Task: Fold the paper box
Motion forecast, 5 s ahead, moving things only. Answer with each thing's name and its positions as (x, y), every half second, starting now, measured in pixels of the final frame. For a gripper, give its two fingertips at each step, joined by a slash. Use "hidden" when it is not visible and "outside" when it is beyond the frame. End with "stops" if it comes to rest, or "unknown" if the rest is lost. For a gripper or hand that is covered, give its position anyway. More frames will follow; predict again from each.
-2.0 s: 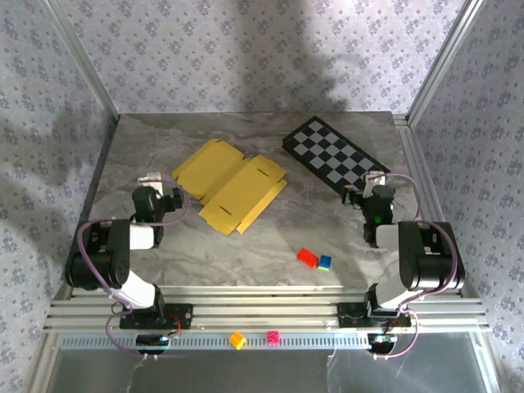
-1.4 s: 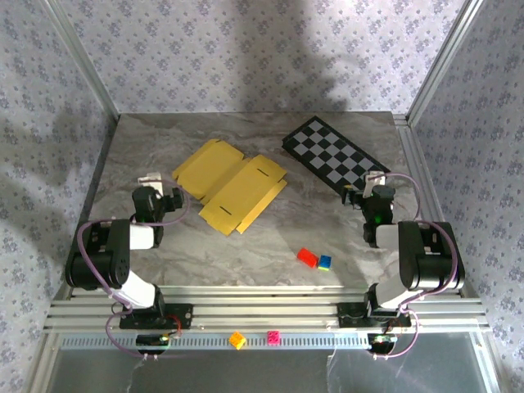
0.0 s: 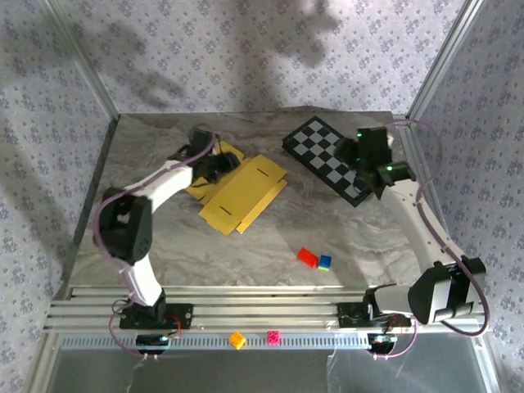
yellow and white paper box: (231, 186) (212, 206) (208, 211) (226, 203) (237, 197) (240, 195) stops
robot's left gripper: (225, 173)/(235, 164) (212, 213)/(223, 208) (188, 196)/(204, 188) (195, 213)/(207, 207) (226, 191)/(239, 184) (187, 205)/(196, 194) (194, 207)/(204, 198) (202, 210)/(211, 200) (197, 213)/(206, 201) (201, 216)/(213, 206) (205, 213)/(215, 203)
robot's right gripper: (345, 149)/(364, 163) (299, 169)/(320, 177) (267, 183)/(284, 188) (263, 189)/(278, 194) (284, 207)/(299, 216) (271, 194)/(283, 201) (264, 191)/(274, 197) stops

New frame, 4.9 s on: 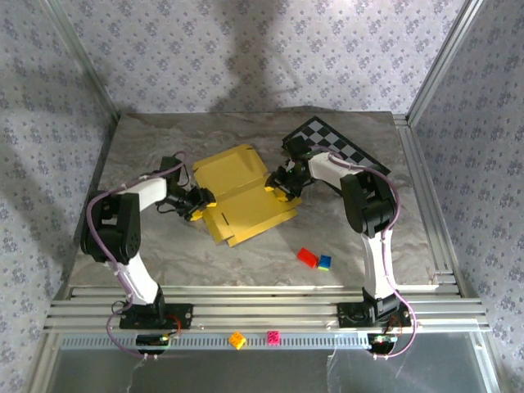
yellow and white paper box: (242, 195) (242, 188) (243, 186) (244, 184) (244, 190) (244, 193) (240, 188) (225, 157) (223, 152) (232, 143) (242, 135)
robot's left gripper: (203, 215)/(215, 205) (204, 201)/(212, 191) (205, 197)/(211, 188) (204, 192)/(209, 183) (206, 196)/(210, 187) (211, 211)/(215, 203) (217, 211)/(217, 211) (207, 139)/(207, 139) (204, 137)/(204, 137) (198, 140)/(201, 129) (197, 110)/(209, 91)
robot's right gripper: (268, 191)/(277, 197) (268, 190)/(277, 197) (268, 189)/(278, 196) (269, 189)/(278, 196) (269, 188)/(278, 195) (269, 188)/(278, 195) (269, 186)/(279, 193) (284, 159)/(310, 159) (249, 177)/(270, 155) (242, 152)/(243, 151) (270, 142)/(271, 141)

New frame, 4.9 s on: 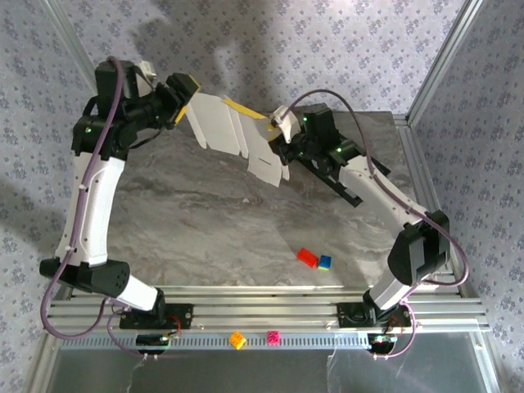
yellow and white paper box: (240, 133) (249, 139) (250, 139) (246, 143) (248, 141) (253, 146) (252, 148) (248, 154) (254, 155) (257, 156) (251, 156)
robot's left gripper: (185, 107)/(196, 88) (235, 115)/(245, 102) (236, 112)/(240, 100) (244, 110)/(244, 110) (247, 112)/(244, 103) (178, 109)/(184, 90) (227, 134)/(231, 112) (229, 121)/(229, 102) (234, 120)/(234, 106) (234, 123)/(233, 118) (239, 122)/(239, 116)
robot's right gripper: (269, 142)/(269, 142) (272, 144)/(272, 143) (273, 146)/(273, 145) (267, 150)/(268, 149) (262, 152)/(263, 152) (282, 152)/(283, 151) (277, 153)/(278, 152) stops

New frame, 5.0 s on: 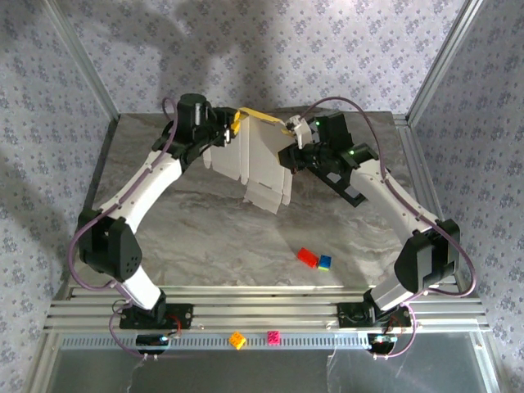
yellow and white paper box: (251, 156) (252, 155) (253, 155) (253, 161) (247, 184) (254, 197) (255, 201) (254, 204) (254, 205) (253, 206) (247, 201)
robot's left gripper: (238, 122)/(238, 116) (236, 137)/(239, 129) (217, 123)/(225, 105) (238, 135)/(247, 115) (161, 119)/(173, 102) (215, 162)/(232, 163) (226, 164)/(241, 170) (227, 160)/(241, 170) (240, 152)/(251, 162) (239, 157)/(239, 157) (208, 174)/(208, 174)
robot's right gripper: (277, 157)/(277, 156) (278, 163)/(279, 163) (279, 157)/(280, 156) (273, 160)/(274, 159) (278, 175)/(278, 174) (284, 184)/(285, 184) (282, 180)/(283, 180) (276, 182)/(277, 181) (276, 182)/(276, 182) (263, 175)/(272, 170) (264, 145)/(272, 152)

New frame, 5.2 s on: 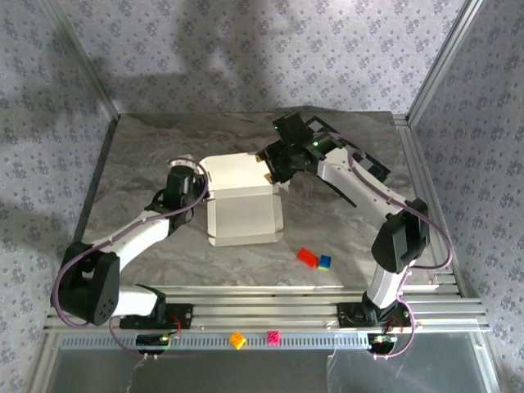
yellow and white paper box: (243, 198) (246, 170) (246, 172) (249, 175) (251, 180) (252, 181) (251, 181) (250, 181) stops
robot's left gripper: (199, 178)/(200, 178) (200, 180)/(200, 180) (200, 180)/(200, 180) (205, 178)/(205, 178) (204, 181)/(204, 181) (183, 172)/(200, 164) (202, 163)/(207, 150) (212, 160)/(216, 147) (214, 165)/(219, 152) (216, 166)/(221, 155) (219, 162)/(222, 154)
robot's right gripper: (259, 161)/(266, 175) (242, 146)/(247, 163) (225, 125)/(233, 143) (227, 135)/(235, 147) (240, 152)/(240, 152) (250, 159)/(250, 160) (248, 153)/(248, 153) stops

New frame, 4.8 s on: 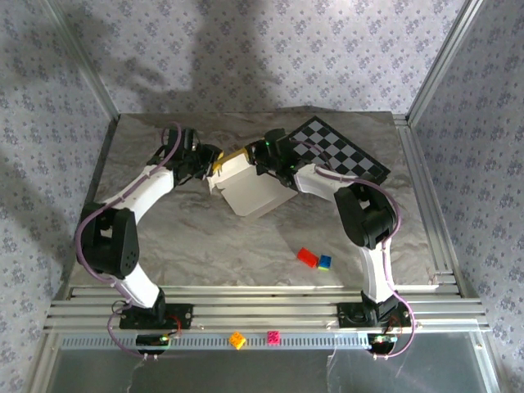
yellow and white paper box: (251, 178) (254, 176) (254, 176) (255, 177) (256, 177) (258, 178) (261, 177) (263, 175) (263, 176) stops
robot's left gripper: (218, 164)/(221, 155) (219, 162)/(223, 151) (218, 166)/(224, 152) (218, 166)/(224, 154) (221, 163)/(224, 154) (185, 169)/(189, 166) (202, 191)/(208, 191) (219, 185)/(226, 187) (227, 181)/(234, 184) (226, 180)/(234, 181) (215, 171)/(223, 170)

